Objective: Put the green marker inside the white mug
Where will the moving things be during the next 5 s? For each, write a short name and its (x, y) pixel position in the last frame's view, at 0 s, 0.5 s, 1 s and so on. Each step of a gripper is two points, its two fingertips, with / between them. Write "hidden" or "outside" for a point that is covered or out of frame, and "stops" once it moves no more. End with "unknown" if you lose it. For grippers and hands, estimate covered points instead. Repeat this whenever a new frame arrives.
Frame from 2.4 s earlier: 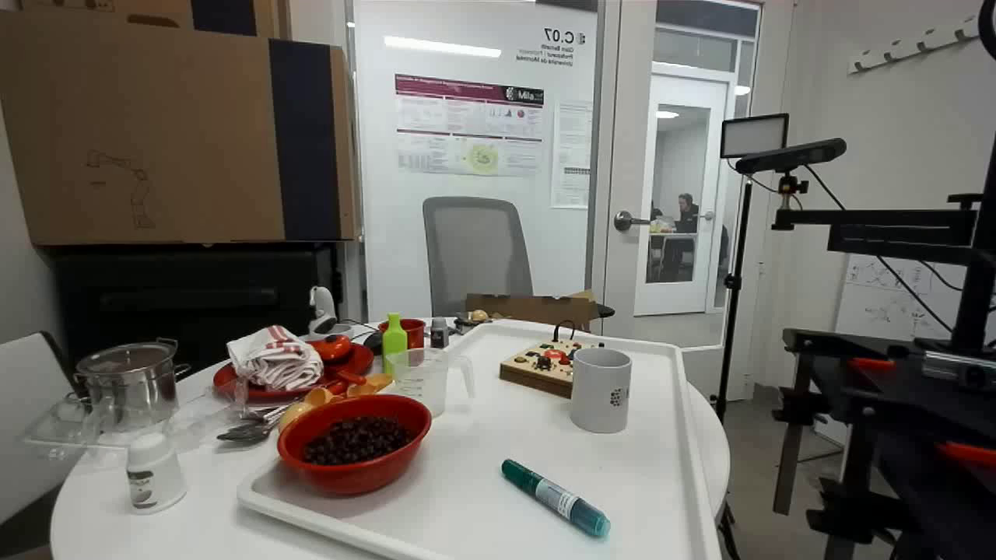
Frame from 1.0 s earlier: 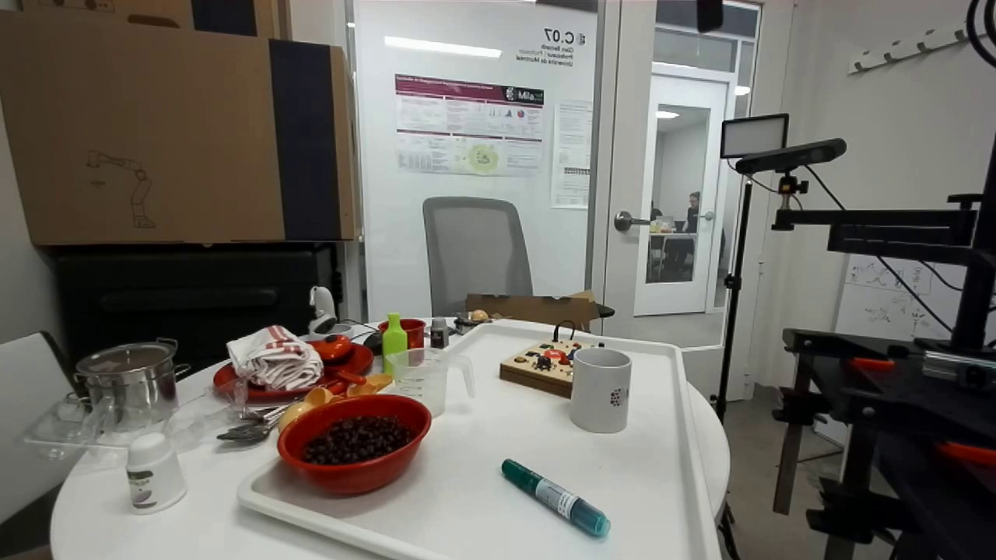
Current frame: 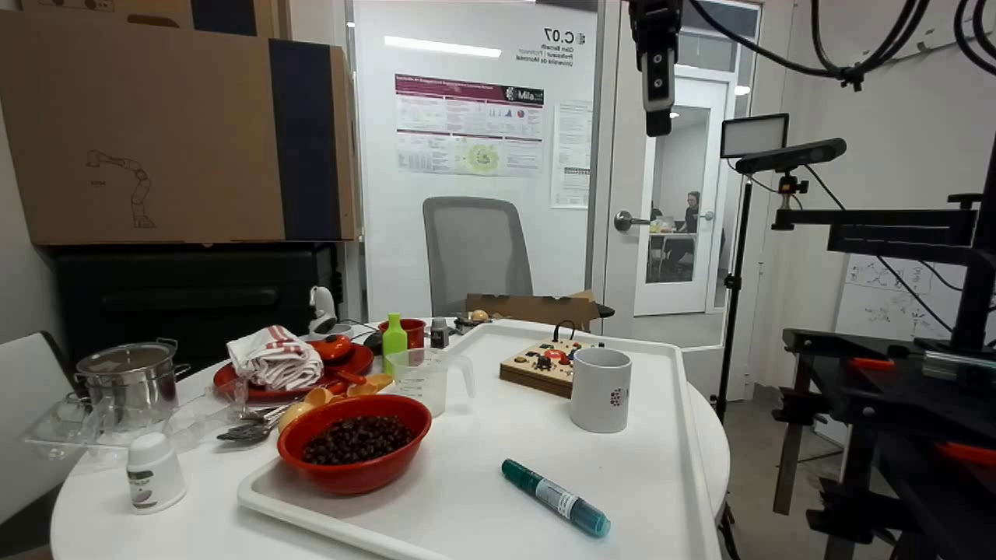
green marker: (556, 498) (556, 498) (556, 498) (556, 498) (556, 498) (556, 498) (556, 498) (556, 498) (556, 498) (556, 496) (531, 462)
gripper: (655, 136)/(654, 114) (628, 225)/(598, 221) (573, 315)/(517, 332) (556, 331)/(499, 353) (553, 353)/(499, 374) (555, 393)/(506, 420) (537, 420)/(488, 455) (541, 448)/(494, 489) (529, 466)/(495, 488) (519, 472)/(508, 479) (488, 438)/(477, 443)

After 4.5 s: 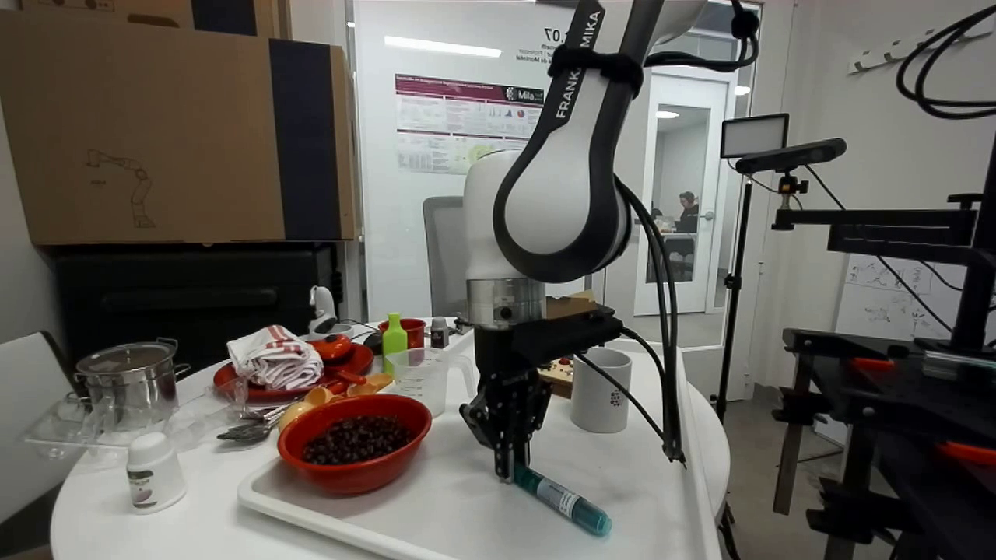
green marker: (557, 498) (532, 469) (510, 365) (532, 311) (554, 285) (593, 284) (607, 301) (603, 310) (598, 321) (598, 342) (598, 362)
gripper: (519, 472)/(508, 479) (492, 444)/(480, 450) (479, 337)/(467, 338) (521, 280)/(510, 279) (547, 252)/(535, 251) (587, 251)/(576, 251) (600, 268)/(587, 269) (597, 275)/(585, 277) (591, 275)/(579, 276) (589, 281)/(577, 283) (602, 285)/(562, 293)

